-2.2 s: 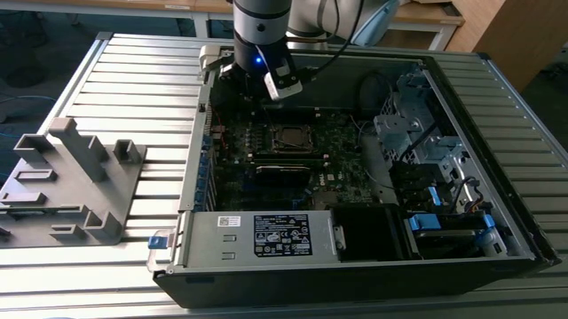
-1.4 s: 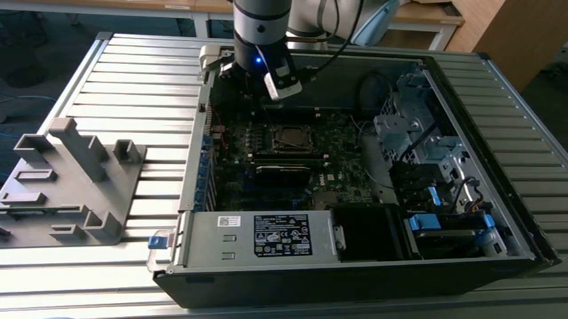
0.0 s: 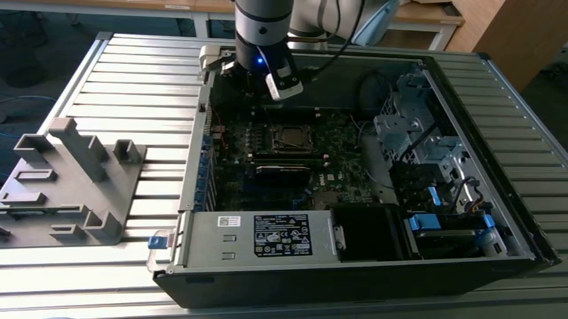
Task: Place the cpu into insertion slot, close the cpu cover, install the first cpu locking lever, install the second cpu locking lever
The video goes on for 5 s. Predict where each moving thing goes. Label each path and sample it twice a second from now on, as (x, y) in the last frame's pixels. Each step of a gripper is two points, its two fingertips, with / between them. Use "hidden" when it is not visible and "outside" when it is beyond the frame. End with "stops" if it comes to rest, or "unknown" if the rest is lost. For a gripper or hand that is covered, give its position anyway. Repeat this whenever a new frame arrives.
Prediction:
metal cpu locking lever: (269, 115) (271, 114) (275, 114) (276, 113) (278, 114) (281, 115) (285, 117) stops
gripper: (259, 105)/(259, 105) (264, 105)/(264, 105) (270, 105)/(269, 105) (272, 105)/(272, 105) (272, 105)/(272, 105) (276, 105)/(276, 105) (278, 105)/(278, 105) (278, 105)/(278, 105) (279, 107)/(279, 107) (280, 108)/(280, 108) (283, 109)/(283, 109)

